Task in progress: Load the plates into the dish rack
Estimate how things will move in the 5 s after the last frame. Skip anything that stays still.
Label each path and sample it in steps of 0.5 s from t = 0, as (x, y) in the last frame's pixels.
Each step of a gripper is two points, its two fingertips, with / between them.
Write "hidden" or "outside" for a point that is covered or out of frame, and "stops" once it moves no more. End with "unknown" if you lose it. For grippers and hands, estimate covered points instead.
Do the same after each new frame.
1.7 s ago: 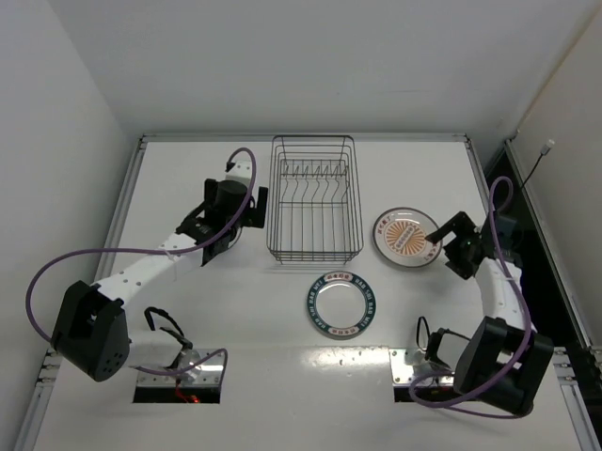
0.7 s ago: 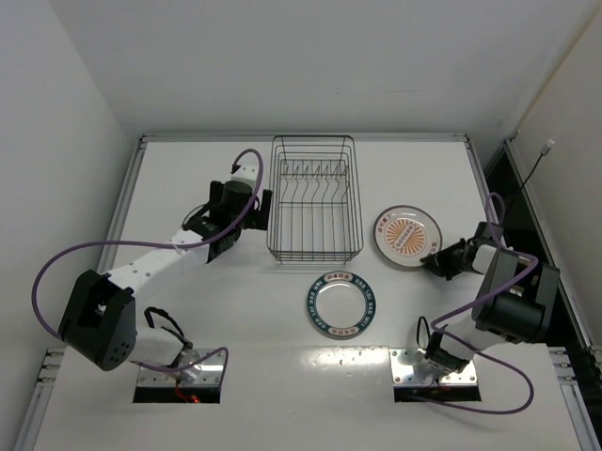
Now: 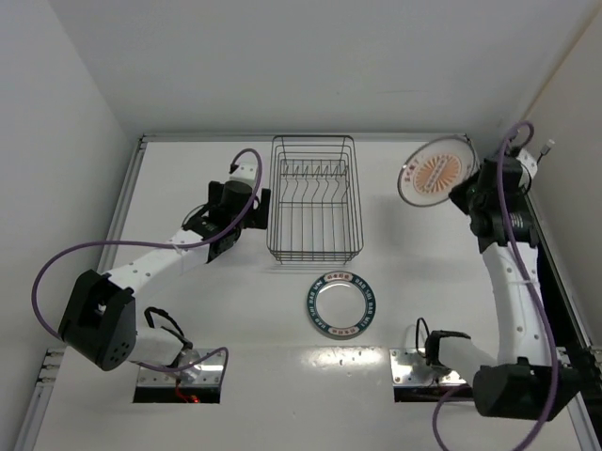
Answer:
orange sunburst plate: (436, 172) (392, 166) (351, 163) (344, 169) stops
green-rimmed plate: (341, 304) (341, 304) (341, 304) (341, 304) (341, 304) (341, 304) (339, 300) (336, 260) (334, 183) hidden (332, 173)
robot's left gripper: (228, 206)/(261, 211) (225, 215)/(258, 219) (205, 216)/(239, 210) (197, 218)/(228, 209) (209, 224)/(240, 221) (211, 238)/(243, 238) (205, 235)/(238, 235) (199, 235)/(233, 234) (199, 237)/(232, 236) (194, 243)/(228, 243) (194, 242)/(228, 242)
robot's right gripper: (455, 188)/(455, 188) (391, 151)/(391, 151) (370, 156)/(370, 156) (344, 163)/(354, 163) (381, 211)/(403, 221) (371, 299)/(383, 315) (364, 312)/(366, 314) (356, 310)/(356, 311) (367, 167)/(367, 167) (348, 148)/(348, 148) (341, 165)/(341, 165)

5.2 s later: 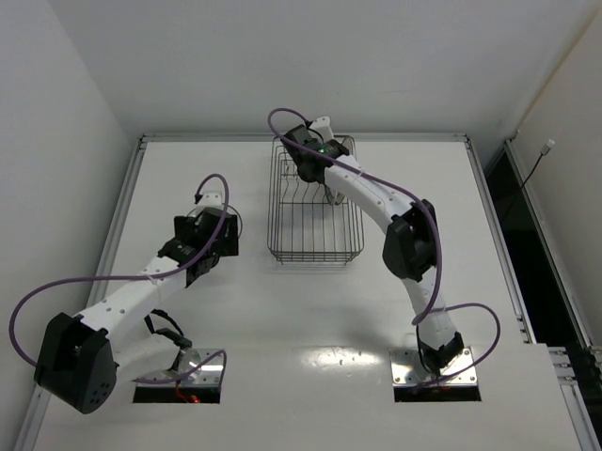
white plate with thin dark rings: (214, 229) (214, 229) (214, 229) (211, 228) (210, 215) (273, 119) (324, 131) (324, 156) (322, 174) stops
robot's left gripper: (193, 243)/(227, 242) (201, 246)/(234, 246) (220, 227)/(246, 233) (236, 229)/(236, 229) (235, 196)/(235, 196) (272, 100)/(272, 100) (324, 118)/(324, 118) (323, 139)/(323, 139) (327, 161)/(327, 161) (315, 171)/(340, 167) (299, 154)/(330, 158)
robot's right gripper: (337, 172)/(339, 172) (327, 182)/(348, 181) (330, 235)/(351, 231) (356, 235)/(378, 232) (373, 246)/(394, 245) (380, 256)/(401, 255) (384, 270)/(407, 269) (397, 278)/(421, 279) (405, 285)/(429, 288) (394, 271)/(430, 275) (390, 258)/(429, 261)

